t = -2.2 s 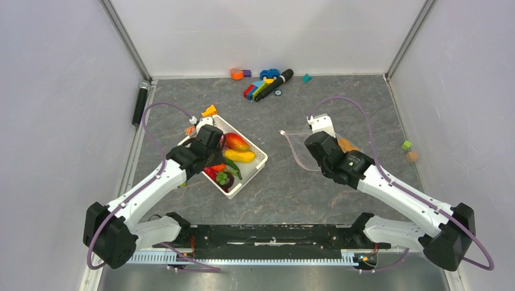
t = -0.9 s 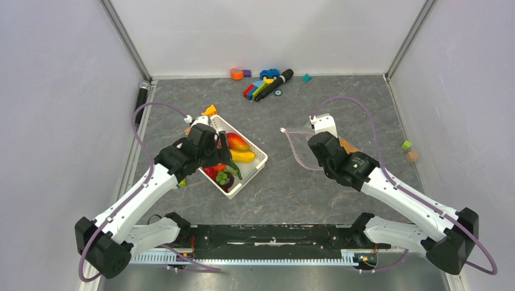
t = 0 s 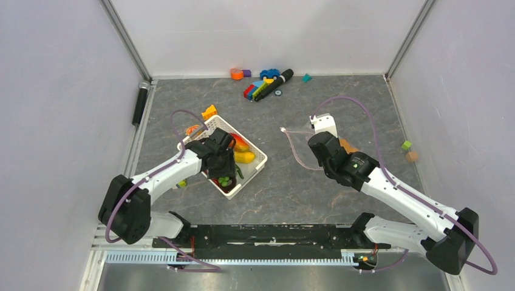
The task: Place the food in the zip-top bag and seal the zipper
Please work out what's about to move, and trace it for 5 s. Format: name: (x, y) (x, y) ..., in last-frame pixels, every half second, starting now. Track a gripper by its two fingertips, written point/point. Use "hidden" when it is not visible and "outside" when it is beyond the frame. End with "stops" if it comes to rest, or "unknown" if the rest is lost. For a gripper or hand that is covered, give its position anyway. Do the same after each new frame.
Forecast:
dark purple mangosteen: (226, 182) (226, 180) (225, 174) (226, 165) (242, 156) (274, 151) (301, 150) (303, 148) (313, 145) (319, 143) (319, 144)
orange-brown food piece: (345, 147) (345, 147) (345, 147) (345, 148) (345, 149) hidden hidden (326, 165) stops
left gripper: (233, 177)/(219, 179) (233, 175)/(219, 178) (231, 169)/(218, 174) (232, 160)/(220, 167) (246, 150)/(238, 160) (278, 145)/(271, 155) (305, 145)/(299, 155) (309, 145)/(301, 154) (311, 143)/(302, 154) (277, 141)/(271, 155) (248, 144)/(240, 157)
right gripper: (313, 133)/(316, 133) (313, 133)/(316, 133) (314, 133)/(317, 133) (315, 133)/(318, 133) (316, 134)/(319, 134) (316, 137)/(320, 137) (317, 141)/(320, 141) (318, 141)/(321, 141) stops

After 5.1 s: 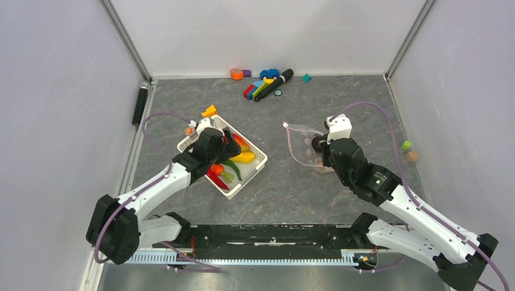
red-orange mango: (236, 142) (236, 142) (236, 143) (235, 143) (227, 139) (233, 136) (259, 138) (285, 141) (303, 144) (303, 157) (318, 159)
left gripper: (239, 145)/(231, 158) (240, 141)/(230, 153) (241, 139)/(229, 151) (238, 139)/(228, 150) (230, 137)/(223, 147) (236, 136)/(229, 145) (262, 140)/(256, 147) (289, 144)/(284, 149) (306, 147)/(301, 152) (312, 151)/(297, 164) (302, 149)/(288, 165)

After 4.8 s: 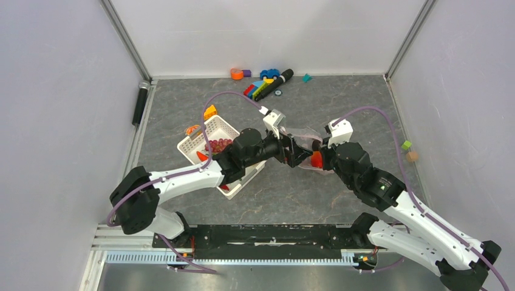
bunch of red grapes: (224, 146) (224, 146) (224, 146) (224, 146) (225, 146) (226, 146) (227, 145) (226, 144) (224, 145) (220, 137) (233, 134)
left gripper: (312, 152)/(296, 166) (280, 144)/(270, 162) (244, 146)/(236, 160) (238, 148)/(228, 161) (233, 147)/(221, 159) (231, 140)/(220, 152) (229, 138)/(221, 149) (225, 139)/(220, 148) (222, 140)/(218, 147) (221, 134)/(218, 140) (236, 131)/(232, 136)

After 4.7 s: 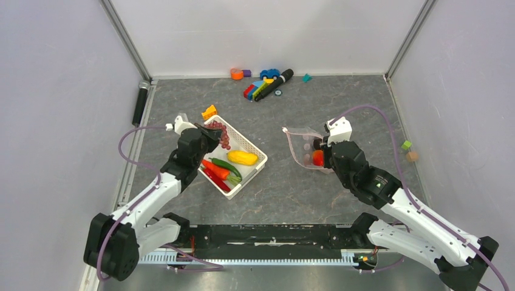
bunch of red grapes: (220, 133) (245, 134) (274, 142) (298, 145) (310, 147) (313, 148) (314, 151) (316, 154) stops
left gripper: (222, 130)/(219, 136) (248, 133)/(245, 137) (274, 144)/(272, 147) (294, 150)/(293, 153) (305, 152)/(304, 155) (309, 152)/(307, 155) (305, 149)/(307, 160) (299, 144)/(307, 164) (271, 136)/(278, 158) (245, 136)/(247, 156) (239, 147)/(229, 161)

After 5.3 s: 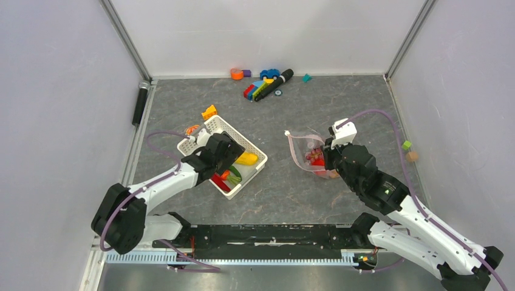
yellow squash: (242, 158) (242, 158) (242, 157) (235, 150) (232, 139) (252, 137) (285, 141) (303, 147) (309, 154) (314, 162) (315, 166)
left gripper: (244, 149)/(232, 163) (244, 149)/(233, 164) (241, 151)/(232, 163) (234, 145)/(227, 156) (231, 135)/(225, 146) (252, 134)/(246, 144) (286, 139)/(280, 146) (305, 144)/(297, 152) (312, 147)/(301, 159) (312, 148)/(298, 165) (288, 145)/(277, 162)

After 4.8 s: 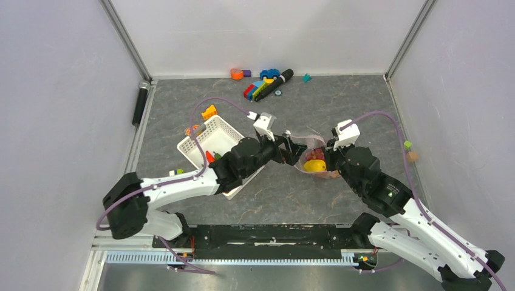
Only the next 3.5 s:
green cucumber: (226, 167) (226, 167) (226, 167) (227, 167) (236, 170) (238, 169) (236, 168) (235, 166)
orange carrot with green top: (220, 170) (220, 170) (220, 170) (221, 170) (227, 168) (229, 166) (227, 165) (225, 164)
left gripper: (307, 146)/(293, 164) (264, 143)/(258, 160) (239, 144)/(234, 160) (240, 151)/(229, 165) (244, 157)/(229, 165) (245, 151)/(232, 162) (241, 147)/(228, 156) (237, 143)/(224, 151)

